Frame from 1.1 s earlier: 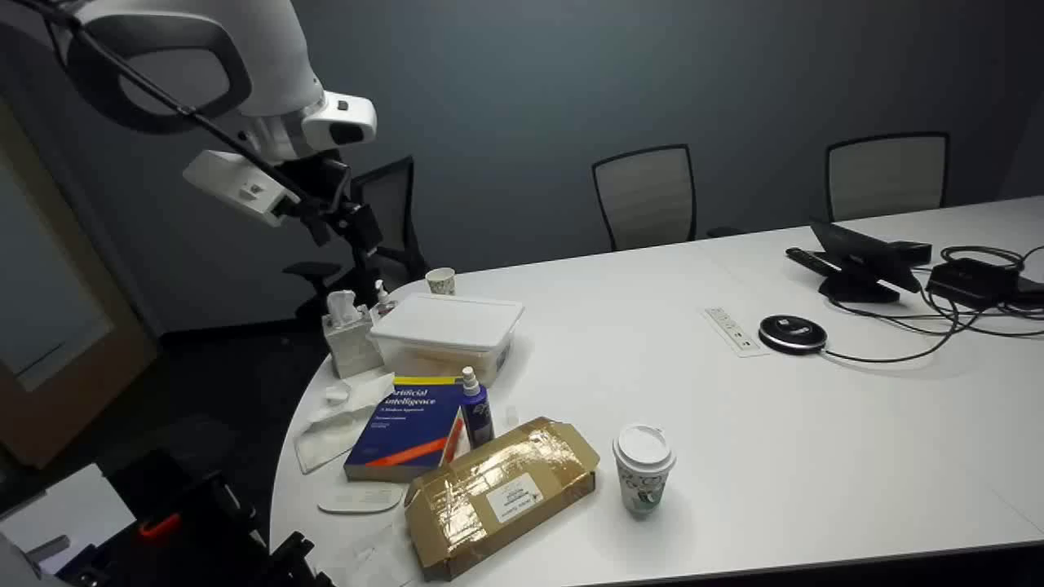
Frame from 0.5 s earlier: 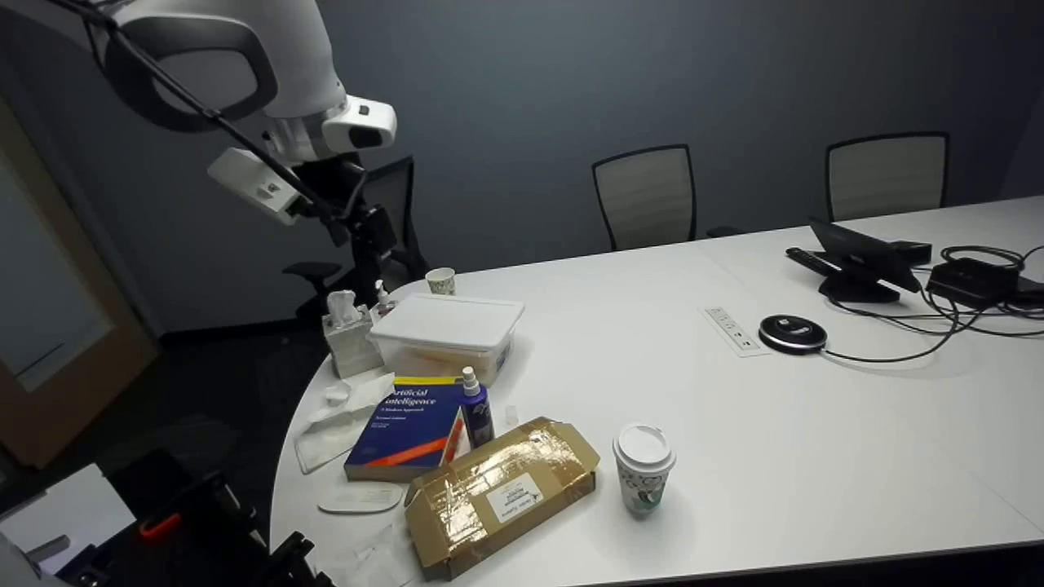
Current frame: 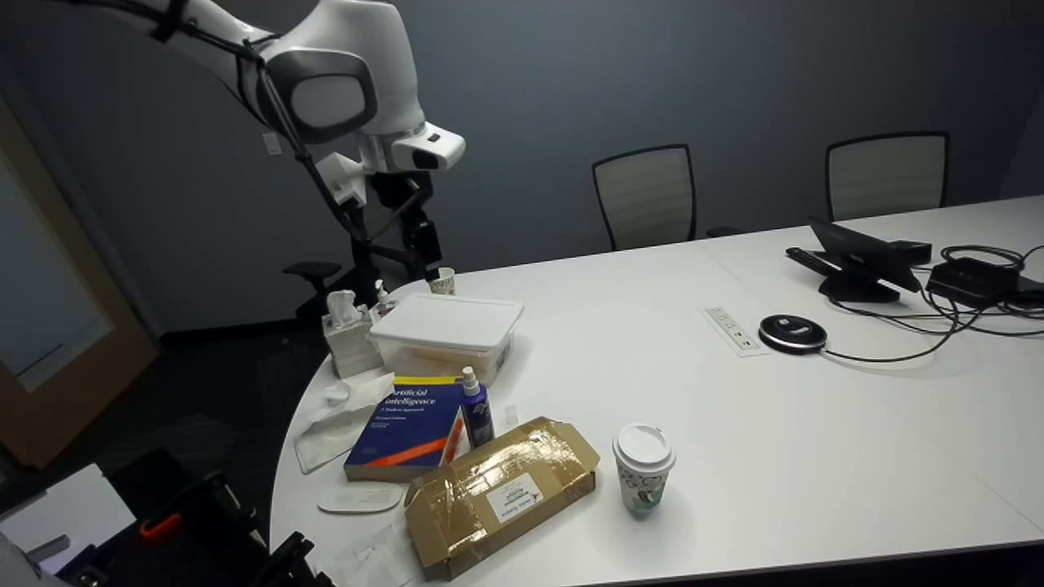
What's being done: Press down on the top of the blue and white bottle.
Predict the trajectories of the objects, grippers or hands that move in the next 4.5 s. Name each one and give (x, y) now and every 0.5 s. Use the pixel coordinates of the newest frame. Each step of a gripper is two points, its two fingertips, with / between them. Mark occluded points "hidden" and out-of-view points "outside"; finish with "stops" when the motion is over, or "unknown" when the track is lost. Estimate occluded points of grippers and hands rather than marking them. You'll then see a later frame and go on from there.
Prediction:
gripper: (434, 278)/(416, 250) (431, 302)/(432, 282) (449, 321)/(450, 318) (458, 346)/(458, 346) (463, 359)/(463, 359) (471, 368)/(471, 367) stops

